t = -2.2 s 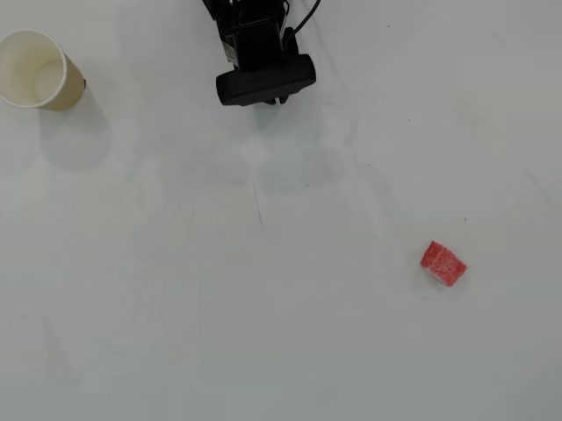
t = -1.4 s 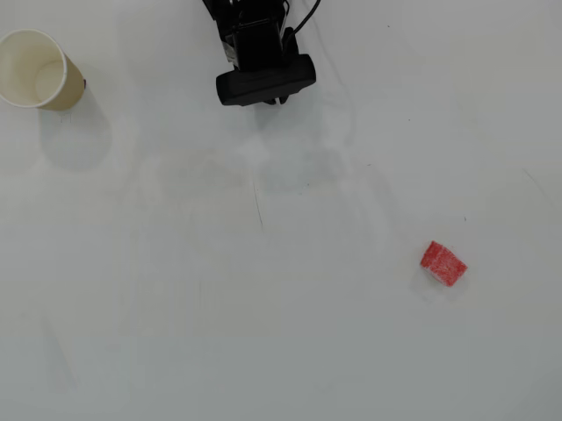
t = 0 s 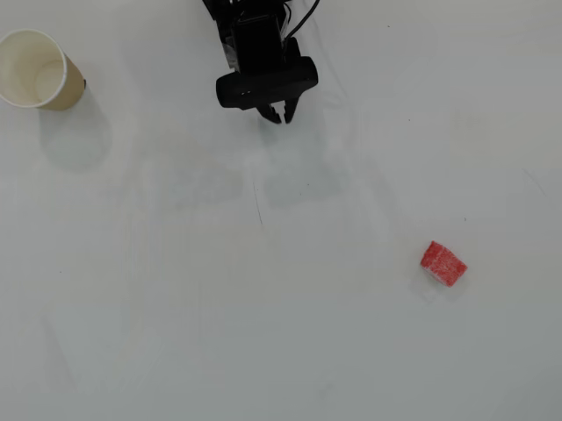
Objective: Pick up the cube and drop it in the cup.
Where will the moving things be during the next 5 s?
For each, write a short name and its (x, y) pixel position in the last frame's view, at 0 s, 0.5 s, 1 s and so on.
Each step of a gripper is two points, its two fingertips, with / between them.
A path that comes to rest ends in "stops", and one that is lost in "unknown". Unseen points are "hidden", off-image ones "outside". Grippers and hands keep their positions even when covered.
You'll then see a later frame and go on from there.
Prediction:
gripper: (284, 123)/(284, 123) (292, 162)/(292, 162) (307, 168)/(307, 168) (327, 162)/(327, 162) (357, 146)/(357, 146) (363, 144)/(361, 144) (370, 140)/(317, 174) (379, 141)/(327, 177) (411, 166)/(360, 203) (432, 188)/(382, 225) (434, 211)/(386, 244)

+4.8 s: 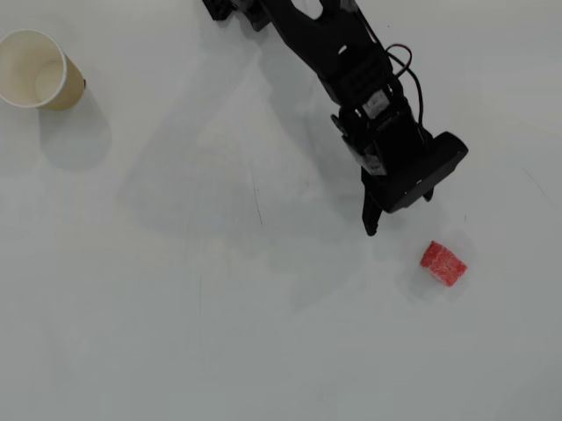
red cube: (443, 264) (443, 264) (443, 264) (443, 264) (443, 265) (439, 269) (434, 272) (432, 274) (432, 274) (432, 274) (437, 271)
gripper: (432, 206)/(383, 241) (441, 221)/(394, 254) (467, 248)/(418, 282) (465, 262)/(416, 294) (461, 266)/(412, 298) (459, 270)/(411, 301) (453, 276)/(404, 305) (450, 275)/(401, 305) (454, 280)/(406, 309) (457, 283)/(411, 311) (458, 284)/(443, 293)

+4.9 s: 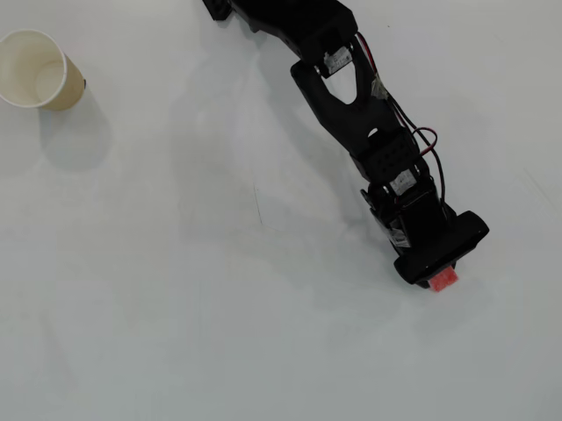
red cube: (437, 271) (437, 271) (432, 263) (383, 240) (320, 213) (207, 182) (124, 142) (84, 103) (49, 65) (29, 49) (8, 47)
gripper: (458, 284)/(441, 294) (458, 284)/(443, 293) (451, 275)/(437, 284) (412, 258)/(395, 266) (336, 232)/(317, 237) (221, 208)/(202, 205) (126, 166)/(110, 156) (80, 132)/(66, 119) (38, 84)/(28, 68) (15, 71)/(6, 54) outside

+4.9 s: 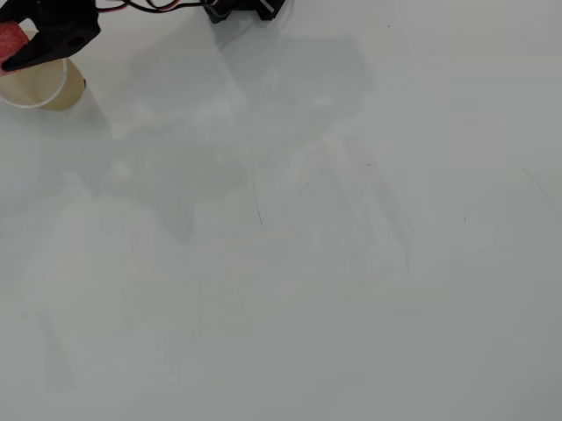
red cube: (8, 46) (7, 50) (6, 53) (4, 56) (12, 55) (18, 54) (19, 54) (30, 62) (42, 75) (46, 79) (46, 79)
gripper: outside (13, 71)/(5, 54) (27, 72)/(20, 56) outside (15, 75)/(8, 58) (19, 75)/(12, 58) (19, 75)/(12, 58) (19, 75)/(10, 54) (22, 71)/outside (19, 71)/outside (14, 83)/outside

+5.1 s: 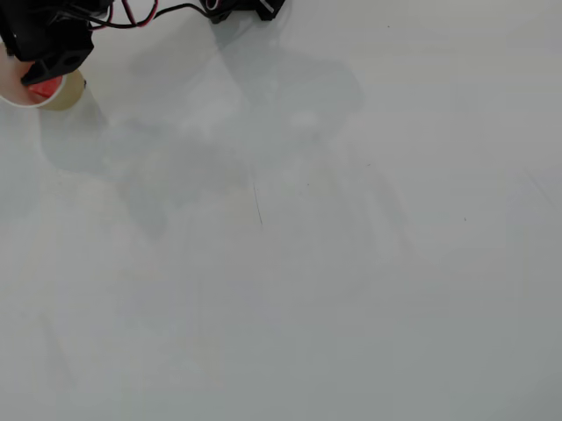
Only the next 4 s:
gripper: (15, 87)/(6, 68) (34, 124)/(34, 124) (162, 176)/(162, 176) (258, 169)/(258, 169) (284, 146)/(284, 146) (280, 134)/(280, 134) (279, 125)/(279, 125) (272, 109)/(272, 109) (266, 108)/(266, 108)

